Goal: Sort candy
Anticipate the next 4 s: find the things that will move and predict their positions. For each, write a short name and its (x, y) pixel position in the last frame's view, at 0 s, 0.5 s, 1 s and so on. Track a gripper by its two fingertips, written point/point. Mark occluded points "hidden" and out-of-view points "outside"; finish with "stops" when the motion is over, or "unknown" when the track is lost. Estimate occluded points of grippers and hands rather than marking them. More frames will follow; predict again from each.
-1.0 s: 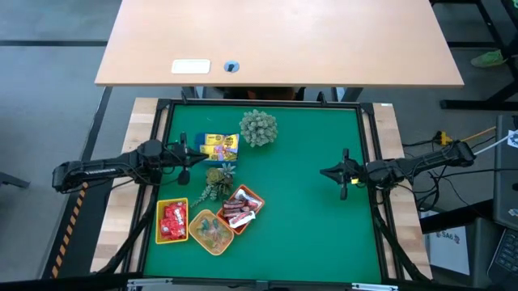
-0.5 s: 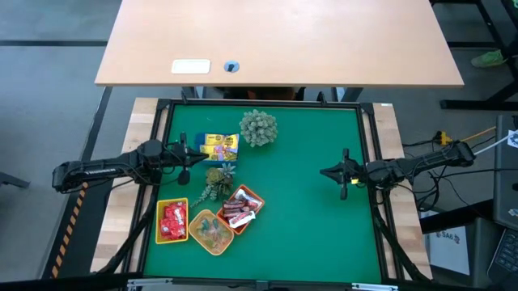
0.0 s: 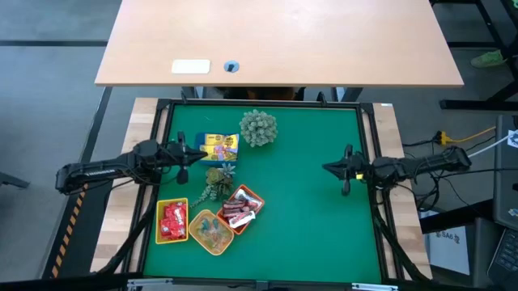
robot's right gripper: (322, 167)/(322, 167) (326, 153)/(326, 153) (327, 152)/(327, 152) (327, 152)/(327, 152) (327, 152)/(327, 152) (327, 152)/(327, 152) (327, 155)/(327, 154) (325, 162)/(325, 161) (325, 162)/(325, 161)

